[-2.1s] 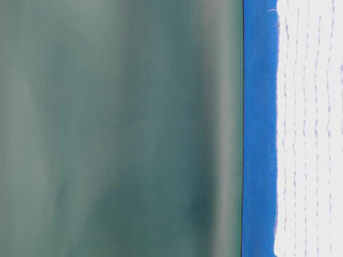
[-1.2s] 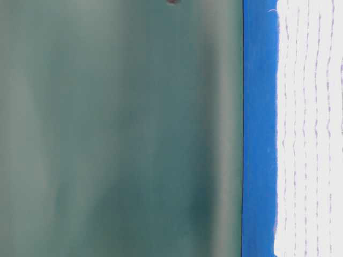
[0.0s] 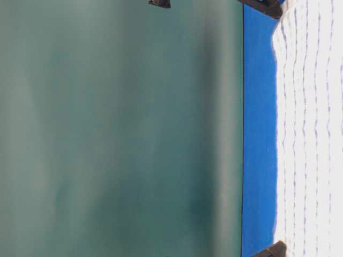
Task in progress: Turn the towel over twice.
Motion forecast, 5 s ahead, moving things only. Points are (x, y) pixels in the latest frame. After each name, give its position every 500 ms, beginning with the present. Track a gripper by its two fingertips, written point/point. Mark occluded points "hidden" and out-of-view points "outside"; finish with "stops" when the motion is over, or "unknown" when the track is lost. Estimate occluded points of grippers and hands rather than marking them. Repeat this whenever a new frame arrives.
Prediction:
white towel with blue stripes: (314, 130) (302, 131) (281, 134) (231, 138) (188, 127) (191, 130) (242, 127) (287, 129) (311, 132) stops
left gripper: (285, 246)/(281, 243) (255, 243)/(253, 241) (208, 238)/(206, 236) (151, 225)/(149, 223) (110, 220)/(107, 217) (116, 243)/(112, 241) outside outside outside outside outside
right gripper: (281, 14)/(279, 17) (255, 19)/(253, 22) (215, 27)/(213, 30) (155, 41)/(153, 44) (99, 34)/(97, 36) outside outside outside outside outside outside

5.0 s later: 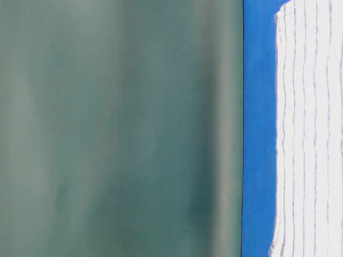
white towel with blue stripes: (313, 132) (313, 132) (313, 132) (313, 132) (313, 132) (313, 132) (313, 132) (293, 133) (244, 134) (197, 138) (206, 138)
left gripper: outside outside outside outside (249, 249)/(243, 246) (283, 245)/(278, 240) (282, 243)/(279, 239) (233, 231)/(230, 228) (164, 224)/(161, 221) (117, 224)/(113, 222) (102, 228)/(99, 225)
right gripper: outside outside outside outside (255, 15)/(250, 19) (283, 27)/(280, 31) (279, 28)/(277, 32) (246, 23)/(243, 27) (179, 32)/(177, 36) (127, 34)/(124, 38) (118, 31)/(115, 35)

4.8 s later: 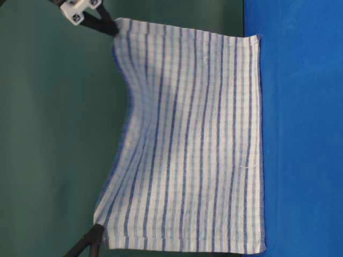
white towel with blue stripes: (189, 142) (232, 131) (264, 130) (294, 132) (312, 133) stops

